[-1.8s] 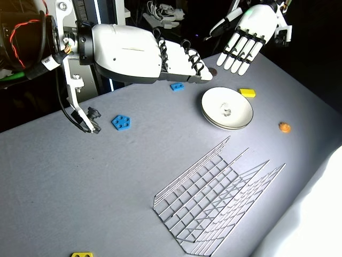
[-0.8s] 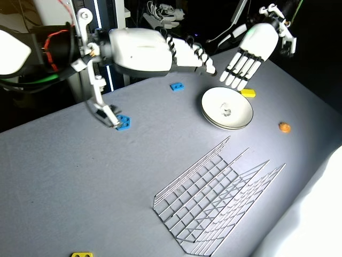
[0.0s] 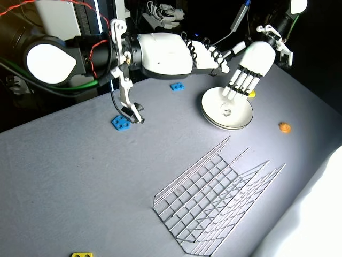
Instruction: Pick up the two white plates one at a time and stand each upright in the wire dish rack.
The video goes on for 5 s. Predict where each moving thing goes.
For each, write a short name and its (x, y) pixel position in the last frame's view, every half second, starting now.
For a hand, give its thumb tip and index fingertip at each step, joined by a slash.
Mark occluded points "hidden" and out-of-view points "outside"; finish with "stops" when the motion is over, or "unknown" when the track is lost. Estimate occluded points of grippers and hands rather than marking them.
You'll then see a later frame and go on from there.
white plate with dark rim: (227, 108) (227, 108) (227, 108) (227, 108) (223, 111) (220, 113) (220, 114) (220, 114) (220, 114) (220, 113) (221, 111)
left robot hand: (175, 65)/(223, 70) (182, 71)/(226, 89) (183, 77)/(225, 95) (179, 82)/(223, 97) (177, 86)/(222, 96) (177, 89)/(224, 94) (179, 98)/(230, 95) (181, 112)/(231, 101) (188, 119)/(232, 105) (196, 119)/(231, 107) (201, 115)/(227, 106)
right robot hand: (219, 59)/(224, 95) (222, 65)/(230, 100) (224, 66)/(229, 101) (223, 67)/(226, 101) (214, 72)/(217, 104) (209, 74)/(212, 108) (209, 74)/(212, 109) (209, 75)/(212, 109) (209, 76)/(212, 109) (210, 74)/(214, 109) (211, 71)/(218, 106)

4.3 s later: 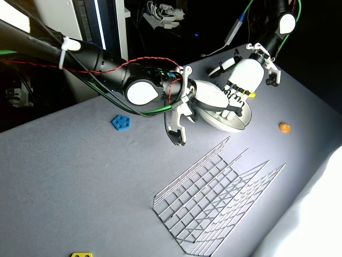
white plate with dark rim: (220, 114) (221, 112) (222, 110) (220, 103) (222, 96) (227, 89) (233, 82) (240, 81) (246, 97) (251, 121) (256, 145)
left robot hand: (194, 120)/(232, 107) (199, 117)/(229, 106) (204, 113)/(225, 106) (204, 106)/(223, 100) (208, 98)/(227, 93) (214, 89)/(234, 85) (221, 81)/(241, 78) (228, 78)/(249, 78) (233, 89)/(256, 92) (238, 108)/(261, 114) (242, 127)/(266, 135)
right robot hand: (209, 76)/(213, 110) (210, 72)/(217, 107) (212, 69)/(221, 105) (220, 63)/(233, 97) (227, 60)/(240, 92) (230, 59)/(241, 90) (234, 58)/(243, 88) (236, 58)/(245, 88) (234, 61)/(245, 90) (231, 63)/(242, 94) (228, 66)/(240, 97)

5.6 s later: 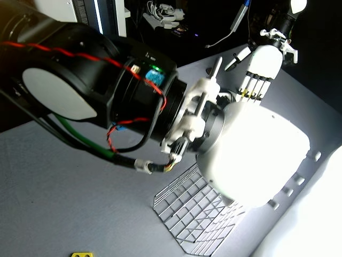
white plate with dark rim: (250, 162) (251, 177) (244, 186) (238, 196) (233, 200) (228, 203) (225, 204) (227, 204) (228, 203) (226, 204) (224, 206)
wire dish rack: (217, 199) (217, 199) (217, 199) (217, 199) (217, 199) (219, 201) (220, 203) (222, 205) stops
left robot hand: (238, 143)/(262, 153) (238, 158)/(262, 169) (233, 168)/(256, 179) (228, 177)/(249, 190) (224, 181)/(244, 194) (221, 183)/(240, 197) (220, 184)/(238, 198) (222, 183)/(241, 198) (224, 181)/(243, 197) (222, 184)/(241, 198) (219, 186)/(238, 199)

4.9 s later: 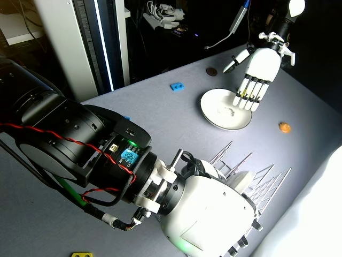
white plate with dark rim: (226, 109) (226, 109) (226, 109) (226, 109) (226, 109) (229, 110) (234, 111) stops
left robot hand: (219, 186)/(238, 199) (222, 185)/(243, 200) (234, 178)/(263, 205) (244, 169)/(286, 207) (248, 147)/(321, 179) (230, 133)/(303, 148) (207, 123)/(271, 118) (193, 114)/(248, 99) (195, 110)/(243, 98) (203, 112)/(246, 100) (210, 117)/(243, 107)

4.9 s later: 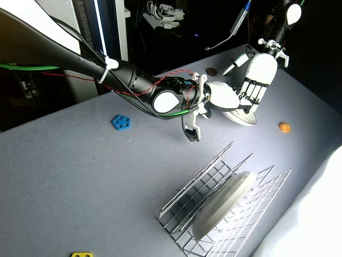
white plate with dark rim: (236, 111) (236, 111) (236, 110) (233, 113) (227, 111) (220, 108) (216, 102) (227, 95) (237, 102) (242, 115) (239, 137)
left robot hand: (208, 117)/(244, 107) (217, 118)/(240, 107) (219, 117)/(237, 107) (214, 116)/(233, 109) (210, 111)/(228, 107) (207, 102)/(224, 102) (206, 95)/(224, 98) (215, 88)/(234, 90) (225, 93)/(245, 96) (230, 104)/(251, 109) (228, 125)/(250, 131)
right robot hand: (224, 74)/(236, 107) (224, 74)/(236, 107) (224, 74)/(236, 107) (229, 75)/(243, 107) (233, 74)/(248, 107) (237, 71)/(253, 106) (237, 71)/(254, 105) (237, 71)/(253, 105) (236, 71)/(251, 104) stops

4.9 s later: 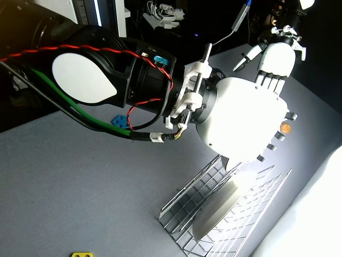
white plate with dark rim: (224, 206) (224, 206) (224, 206) (224, 206) (223, 210) (224, 211) (227, 210) (230, 211) (229, 210) (226, 207) (224, 206)
white plate with dark rim: (240, 134) (235, 148) (233, 155) (233, 159) (226, 167) (220, 171) (218, 172) stops
left robot hand: (229, 123)/(251, 128) (225, 135)/(246, 141) (224, 141)/(244, 148) (223, 145)/(244, 152) (216, 154)/(236, 161) (210, 158)/(231, 165) (208, 159)/(232, 166) (206, 158)/(237, 164) (205, 155)/(243, 159) (205, 150)/(250, 151) (206, 146)/(256, 145)

